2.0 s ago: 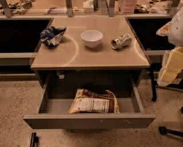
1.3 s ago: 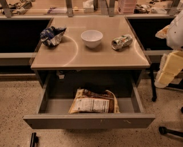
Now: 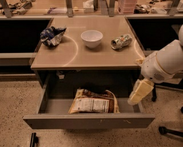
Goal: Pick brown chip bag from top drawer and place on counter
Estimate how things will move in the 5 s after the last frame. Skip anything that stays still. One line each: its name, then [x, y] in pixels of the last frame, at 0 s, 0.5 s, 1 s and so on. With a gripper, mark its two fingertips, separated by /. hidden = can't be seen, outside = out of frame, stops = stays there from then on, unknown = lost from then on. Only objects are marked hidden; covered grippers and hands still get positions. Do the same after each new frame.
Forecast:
robot gripper: [130, 103]/[136, 61] [120, 110]/[128, 74] [111, 110]/[119, 78] [104, 110]/[112, 81] [100, 112]/[108, 85] [96, 114]/[104, 89] [94, 115]/[100, 93] [94, 115]/[97, 97] [94, 113]/[97, 97] [94, 109]/[98, 95] [95, 103]/[99, 90]

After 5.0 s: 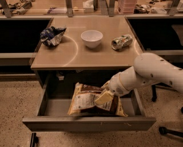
brown chip bag: [97, 100] [99, 99] [99, 96] [95, 82] [91, 68] [84, 57] [73, 50] [65, 49] [63, 48] [64, 47] [65, 48]
robot gripper: [95, 103]/[99, 90] [97, 101]/[101, 88] [97, 97]/[102, 84] [92, 83]/[97, 70] [88, 69]/[93, 55] [81, 58]/[86, 43] [69, 50]/[73, 36] [62, 48]/[65, 34] [61, 47]/[64, 34] [62, 46]/[65, 33] [61, 48]/[64, 33]

